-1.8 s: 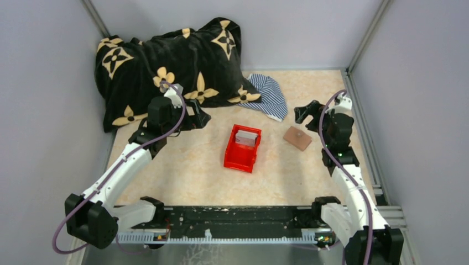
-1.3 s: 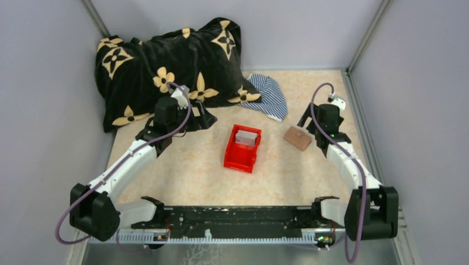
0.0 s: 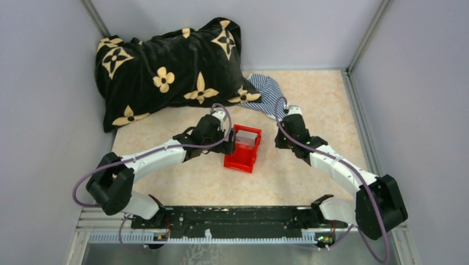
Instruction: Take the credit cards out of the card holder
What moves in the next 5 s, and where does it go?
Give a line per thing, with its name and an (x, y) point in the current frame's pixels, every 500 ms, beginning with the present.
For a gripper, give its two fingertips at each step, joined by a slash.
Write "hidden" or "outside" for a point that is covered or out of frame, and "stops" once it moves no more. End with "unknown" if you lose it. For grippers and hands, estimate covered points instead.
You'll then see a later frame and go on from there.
brown card holder: hidden (298, 138) (298, 138) (298, 138) (298, 138) (299, 138) (301, 140) (295, 144) (274, 157) (258, 169) (258, 170)
red plastic bin: (243, 149) (243, 149) (242, 147) (239, 144) (236, 141) (235, 140) (235, 140) (235, 140) (235, 140) (235, 140) (236, 136)
robot's left gripper: (217, 143)/(235, 147) (217, 146)/(234, 150) (215, 146)/(233, 149) (209, 135)/(226, 136) (214, 123)/(231, 124) (226, 127)/(242, 130) (226, 137)/(242, 140) (226, 137)/(241, 141) (227, 141)/(242, 145) (232, 162)/(247, 166) (233, 162)/(249, 165)
robot's right gripper: (276, 140)/(276, 140) (266, 152)/(266, 152) (258, 146)/(258, 146) (252, 136)/(252, 136) (263, 126)/(264, 126) (298, 130)/(298, 130) (305, 134)/(306, 134) (303, 135)/(305, 136) (272, 150)/(274, 150) (259, 160)/(262, 161) (259, 162)/(261, 162)

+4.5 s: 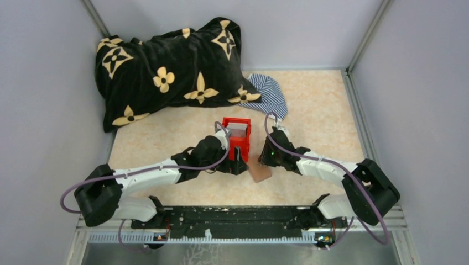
brown card holder: (258, 169) (258, 170) (258, 170) (258, 170) (251, 172) stops
red plastic bin: (235, 140) (236, 135) (237, 131) stops
robot's left gripper: (232, 163)/(247, 166) (233, 161)/(249, 165) (235, 150)/(252, 154) (237, 149)/(252, 153) (234, 162)/(249, 165) (233, 164)/(245, 163) (238, 170)/(241, 169) (247, 169)/(247, 169) stops
robot's right gripper: (259, 160)/(261, 161) (259, 162)/(261, 162) (258, 161)/(261, 162) (268, 163)/(269, 163) (262, 173)/(262, 173) (264, 170)/(269, 170) (262, 161)/(263, 161) (261, 163)/(261, 163) (254, 166)/(262, 164) (248, 172)/(257, 166) (252, 167)/(253, 167)

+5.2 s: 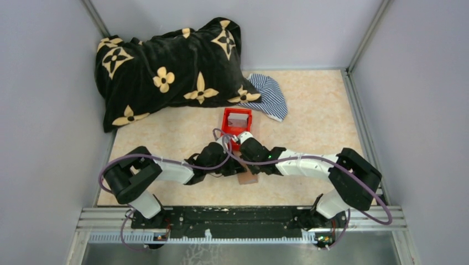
brown card holder: (248, 171) (245, 171) (244, 172) (244, 172) (244, 172) (244, 172) (242, 170) (242, 170) (240, 170) (238, 171) (233, 170)
robot's left gripper: (246, 170)/(246, 170) (245, 170)/(245, 170) (244, 171)/(244, 171) (244, 171)/(244, 171) (244, 171)/(244, 171) (244, 171)/(244, 171) (241, 163)/(245, 163) (231, 159)/(236, 159) (229, 160)/(234, 160) (224, 154)/(229, 153) (212, 151)/(216, 151)
robot's right gripper: (252, 166)/(253, 166) (249, 166)/(250, 166) (251, 169)/(251, 169) (249, 161)/(259, 158) (251, 163)/(251, 163) (259, 173)/(259, 173) (258, 175)/(258, 175) (252, 173)/(252, 173) (248, 175)/(248, 175) (234, 170)/(234, 170) (224, 170)/(224, 170)

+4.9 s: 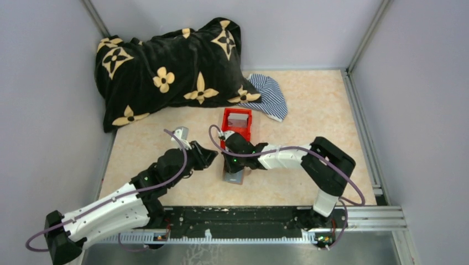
robot's left gripper: (213, 152)/(217, 151) (211, 153)/(215, 152) (213, 170)/(218, 169) (211, 176)/(224, 174) (213, 174)/(227, 171) (211, 175)/(226, 172) (218, 157)/(232, 156) (220, 166)/(235, 165) (217, 166)/(231, 164) (220, 171)/(231, 168) (220, 172)/(232, 168)
robot's right gripper: (226, 170)/(226, 170) (222, 170)/(222, 170) (221, 171)/(221, 171) (222, 171)/(222, 171) (231, 164)/(231, 164) (246, 179)/(246, 179) (241, 179)/(241, 179) (243, 180)/(243, 180) (248, 172)/(248, 172) (248, 168)/(248, 168) (247, 164)/(247, 164)

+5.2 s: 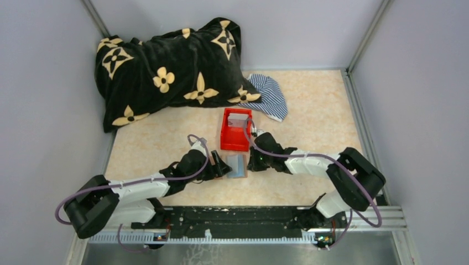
brown card holder: (228, 166) (225, 166) (224, 166) (223, 166) (215, 168) (210, 169) (211, 168) stops
robot's left gripper: (219, 172)/(231, 169) (218, 173)/(230, 169) (218, 173)/(230, 169) (218, 173)/(230, 169) (212, 172)/(225, 169) (205, 171)/(219, 168) (199, 178)/(213, 175) (204, 174)/(217, 171) stops
robot's right gripper: (248, 168)/(248, 168) (244, 166)/(244, 166) (242, 169)/(242, 169) (234, 170)/(234, 170) (227, 166)/(227, 166) (223, 168)/(223, 168) (226, 170)/(226, 170) (229, 170)/(229, 170) (231, 170)/(231, 170) (232, 170)/(232, 170) (227, 170)/(227, 170)

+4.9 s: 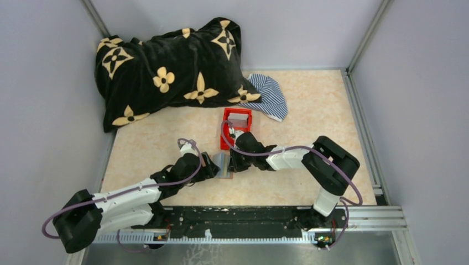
brown card holder: (214, 167) (214, 166) (213, 166) (209, 164) (206, 165) (202, 167) (201, 170) (201, 173) stops
robot's left gripper: (206, 172)/(219, 169) (208, 171)/(220, 168) (208, 171)/(220, 168) (207, 172)/(220, 168) (204, 173)/(218, 171) (203, 175)/(217, 173) (200, 178)/(214, 175) (199, 179)/(208, 174) (195, 178)/(209, 170) (193, 164)/(207, 156) (189, 174)/(204, 166)
robot's right gripper: (228, 170)/(228, 170) (226, 170)/(226, 170) (225, 170)/(225, 170) (219, 169)/(220, 169) (214, 166)/(214, 166) (205, 162)/(205, 162) (210, 167)/(210, 167) (214, 174)/(215, 174) (215, 174)/(215, 174) (219, 175)/(219, 174) (212, 171)/(213, 171)

